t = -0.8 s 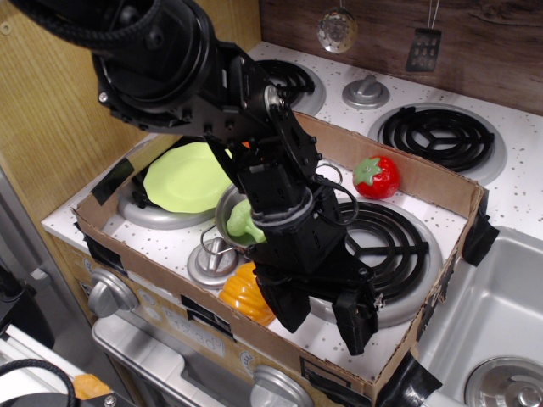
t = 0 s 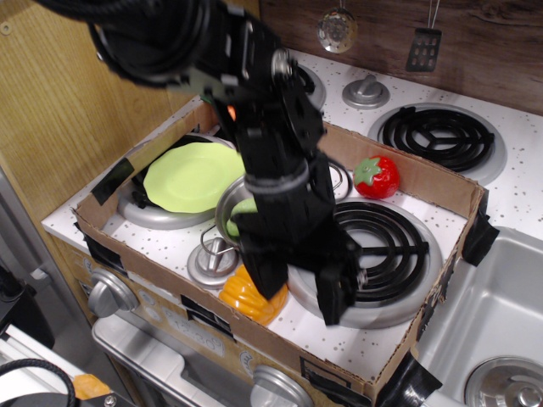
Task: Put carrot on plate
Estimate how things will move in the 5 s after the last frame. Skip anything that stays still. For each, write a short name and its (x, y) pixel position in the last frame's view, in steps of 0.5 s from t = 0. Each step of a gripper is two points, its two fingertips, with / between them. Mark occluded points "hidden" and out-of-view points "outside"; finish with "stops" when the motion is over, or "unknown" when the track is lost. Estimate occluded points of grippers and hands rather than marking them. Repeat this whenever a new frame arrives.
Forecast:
orange toy carrot: (244, 125) (244, 125) (244, 125) (244, 125) (244, 125) (244, 125) (247, 124) (241, 124) (223, 90) (182, 106) (151, 149)
black robot gripper: (268, 297)/(332, 323) (238, 238)/(302, 256) (209, 179)/(272, 189) (179, 120)/(242, 122) (189, 115)/(251, 113) (208, 124)/(269, 118) (221, 139)/(275, 132) (222, 149)/(262, 145) (208, 116)/(246, 111) (165, 129)/(204, 128) (129, 167)/(167, 173)

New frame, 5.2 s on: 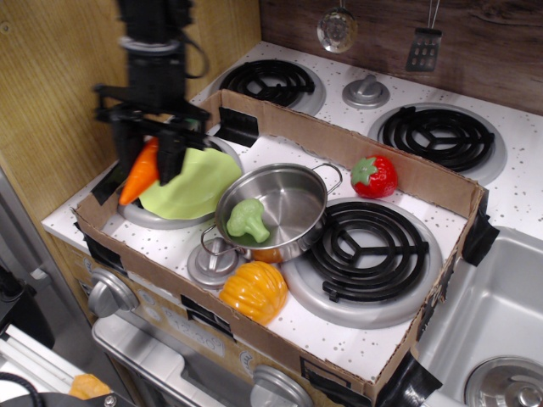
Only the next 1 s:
orange toy carrot: (153, 159) (177, 168) (184, 172)
black robot gripper: (129, 174)/(165, 183) (154, 183)/(188, 194) (158, 189)/(199, 204)

